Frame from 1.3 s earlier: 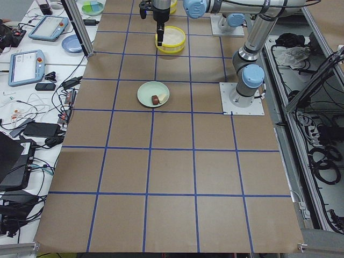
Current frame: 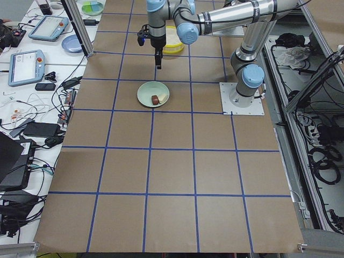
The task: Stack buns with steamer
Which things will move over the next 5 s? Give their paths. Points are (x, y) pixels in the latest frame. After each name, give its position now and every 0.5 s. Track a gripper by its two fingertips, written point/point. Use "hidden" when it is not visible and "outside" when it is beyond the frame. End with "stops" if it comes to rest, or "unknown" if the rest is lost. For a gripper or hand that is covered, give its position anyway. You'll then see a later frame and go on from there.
white bun: (162, 97) (162, 97) (162, 97) (162, 97) (162, 97) (162, 97) (161, 89) (159, 66) (158, 45) (163, 43) (169, 41)
yellow steamer tier: (163, 5) (163, 5) (163, 5) (163, 5) (164, 5) (164, 5) (165, 5) (168, 2) (172, 0) (173, 0) (174, 1)
left gripper: (159, 69)/(159, 66) (158, 81)/(158, 77) (158, 92)/(157, 88) (157, 103)/(157, 98) (158, 103)/(158, 98) (160, 101)/(160, 97) (160, 92)/(160, 88) (159, 68)/(159, 64) (158, 46)/(158, 42) (163, 43)/(163, 40) (169, 41)/(169, 38)

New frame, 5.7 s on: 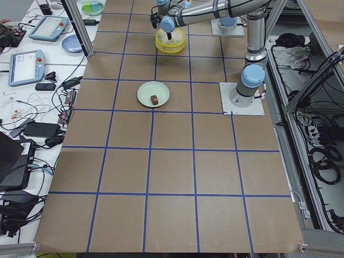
brown bun: (155, 100) (155, 100) (155, 100) (155, 100) (155, 100) (155, 100) (155, 100) (155, 98) (154, 97) (151, 78) (149, 56)
yellow steamer tier: (176, 2) (175, 13) (173, 24) (172, 30) stops
left gripper: (170, 40)/(170, 37) (158, 55)/(158, 51) (147, 69)/(147, 66) (142, 83)/(142, 80) (146, 95)/(146, 92) (151, 102)/(151, 98) (155, 103)/(155, 98) (155, 102)/(155, 97) (155, 100)/(154, 95) (152, 81)/(152, 76) (150, 58)/(150, 53)

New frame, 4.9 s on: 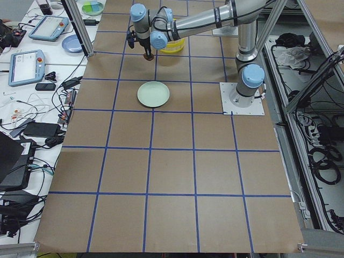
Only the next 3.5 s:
brown bun: (148, 56) (157, 48) (165, 40) (172, 33) stops
left gripper: (149, 59)/(149, 54) (158, 50)/(157, 46) (166, 42)/(165, 38) (171, 36)/(171, 32) (163, 41)/(163, 37) (155, 47)/(155, 43) stops

